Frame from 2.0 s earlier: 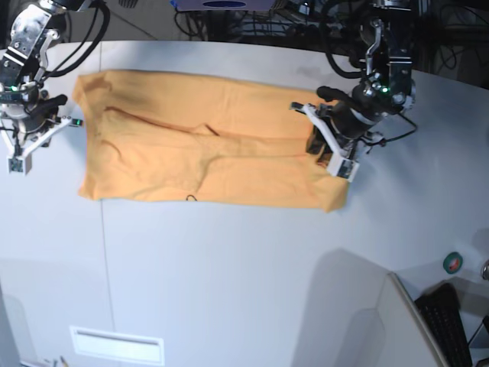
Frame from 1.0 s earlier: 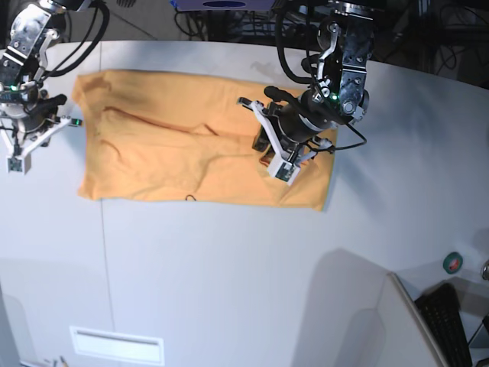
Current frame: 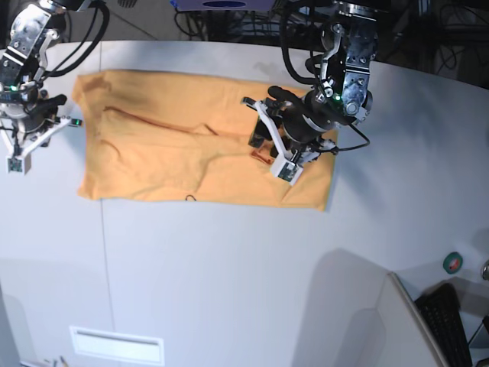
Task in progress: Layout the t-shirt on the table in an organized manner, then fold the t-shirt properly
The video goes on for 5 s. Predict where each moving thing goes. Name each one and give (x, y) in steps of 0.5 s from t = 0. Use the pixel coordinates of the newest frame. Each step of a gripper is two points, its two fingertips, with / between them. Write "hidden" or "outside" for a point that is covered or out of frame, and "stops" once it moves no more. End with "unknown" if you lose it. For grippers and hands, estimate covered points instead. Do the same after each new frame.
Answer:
orange t-shirt: (206, 140) (206, 140) (206, 140) (206, 140) (206, 140) (206, 140) (203, 142) (198, 146) (195, 152) (205, 153) (219, 154)
robot's left gripper: (270, 152)/(252, 143) (245, 134)/(222, 117) (253, 145)/(230, 128) (375, 146)/(375, 146) (373, 136)/(373, 135) (360, 141)/(359, 141) (346, 147)/(346, 147) (310, 161)/(310, 161) (276, 159)/(276, 159) stops
robot's right gripper: (43, 148)/(42, 148) (42, 148)/(42, 148) (43, 148)/(42, 148) (75, 166)/(54, 153) (90, 149)/(72, 136) (120, 145)/(100, 136) (113, 140)/(109, 139) (85, 163)/(84, 162) (118, 184)/(116, 183) (189, 171)/(187, 171) (230, 167)/(228, 167)

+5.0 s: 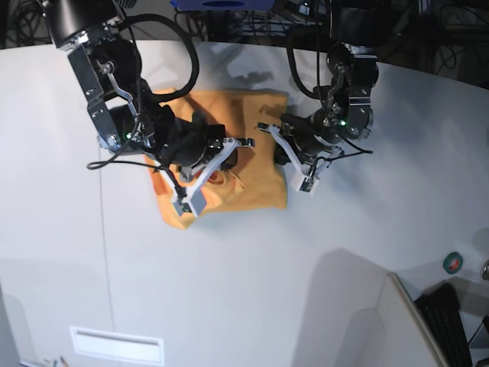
robot's left gripper: (274, 159)/(274, 159) (274, 158)/(274, 158) (275, 159)/(275, 158) (277, 157)/(277, 157) (328, 148)/(328, 148) (387, 124)/(387, 124) (389, 131)/(389, 131) (417, 130)/(417, 130) stops
robot's right gripper: (230, 167)/(228, 167) (250, 158)/(248, 158) (260, 163)/(258, 163) (253, 161)/(250, 161) (252, 166)/(250, 165) (275, 168)/(245, 165) (330, 165)/(303, 171) (188, 181)/(188, 181) (243, 134)/(243, 134) (275, 128)/(275, 128) (220, 156)/(220, 156)

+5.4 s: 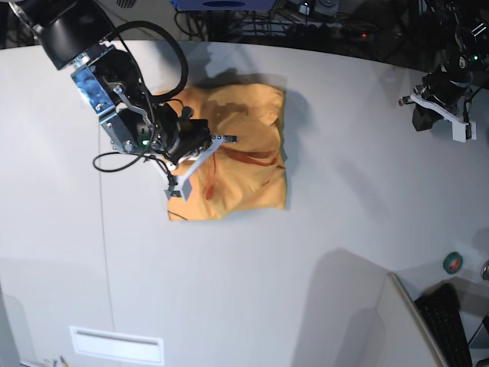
robot's right gripper: (204, 153)/(204, 153) (230, 160)/(230, 160) (224, 149)/(224, 149) (204, 162)/(204, 162) (211, 164)/(211, 164) (241, 196)/(241, 196) (229, 211)/(229, 211) (229, 163)/(229, 163) (249, 197)/(249, 197) (237, 202)/(237, 202) (238, 173)/(238, 173)

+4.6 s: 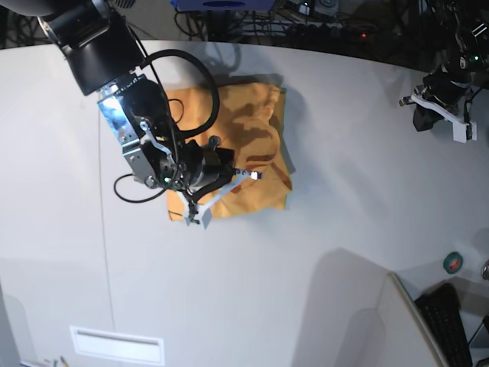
robot's left gripper: (418, 129)/(418, 129) (419, 129)/(419, 129) (419, 130)/(419, 130) (362, 160)/(362, 160) (327, 194)/(293, 198) (300, 196)/(292, 198) (301, 228)/(301, 228) (430, 143)/(430, 143) (451, 114)/(451, 114) (451, 115)/(451, 115) (450, 108)/(450, 108)
robot's right gripper: (228, 181)/(228, 181) (247, 174)/(247, 174) (279, 175)/(278, 175) (247, 199)/(247, 199) (198, 190)/(198, 190) (193, 189)/(193, 189) (194, 167)/(194, 167) (231, 120)/(231, 120) (282, 90)/(282, 90) (286, 108)/(286, 108) (279, 193)/(271, 196)

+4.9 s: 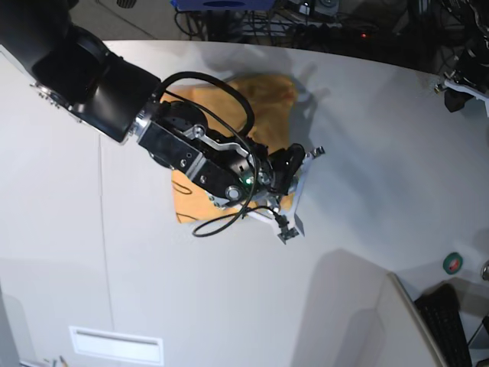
orange t-shirt: (231, 149) (231, 149) (231, 149) (230, 151) (230, 154) (230, 155) (230, 155) (230, 155) (233, 156) (245, 161) (254, 166)
robot's left gripper: (451, 110)/(451, 110) (449, 108)/(449, 108) (449, 109)/(449, 109) (449, 109)/(449, 109) (449, 109)/(449, 109) (445, 110)/(445, 110) (356, 201)/(352, 200) (329, 198)/(329, 198) (244, 142)/(244, 141) (314, 165)/(314, 165) (335, 145)/(335, 145)
robot's right gripper: (286, 188)/(285, 188) (267, 194)/(242, 210) (247, 195)/(226, 213) (255, 221)/(233, 238) (249, 224)/(225, 238) (272, 212)/(250, 229) (244, 216)/(214, 229) (144, 205)/(120, 209) (109, 174)/(109, 174) (111, 168)/(110, 168) (134, 209)/(134, 209)

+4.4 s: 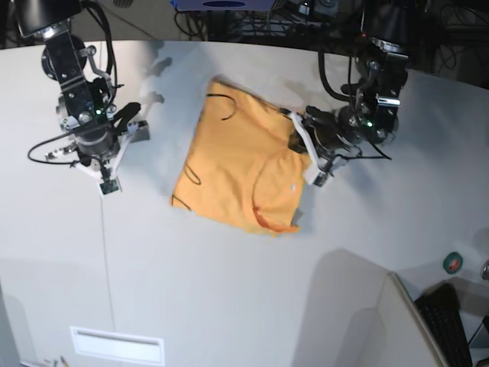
orange t-shirt: (244, 160) (252, 165) (261, 170) (270, 175) (270, 175) (268, 173) (273, 168) (282, 161) (294, 154) stops
robot's left gripper: (293, 147)/(293, 147) (328, 181)/(328, 181) (344, 152)/(343, 152) (328, 208)/(328, 208) (370, 186)/(370, 186) (323, 168)/(323, 167) (299, 149)/(299, 149) (333, 132)/(333, 132) (356, 140)/(356, 140) (406, 104)/(406, 104) (405, 104)/(405, 104)
robot's right gripper: (106, 167)/(105, 167) (127, 206)/(127, 206) (179, 186)/(178, 186) (208, 124)/(208, 125) (173, 137)/(173, 137) (221, 114)/(220, 114) (166, 147)/(165, 147) (175, 193)/(175, 193) (199, 190)/(185, 195) (239, 198)/(214, 205) (231, 196)/(226, 197)

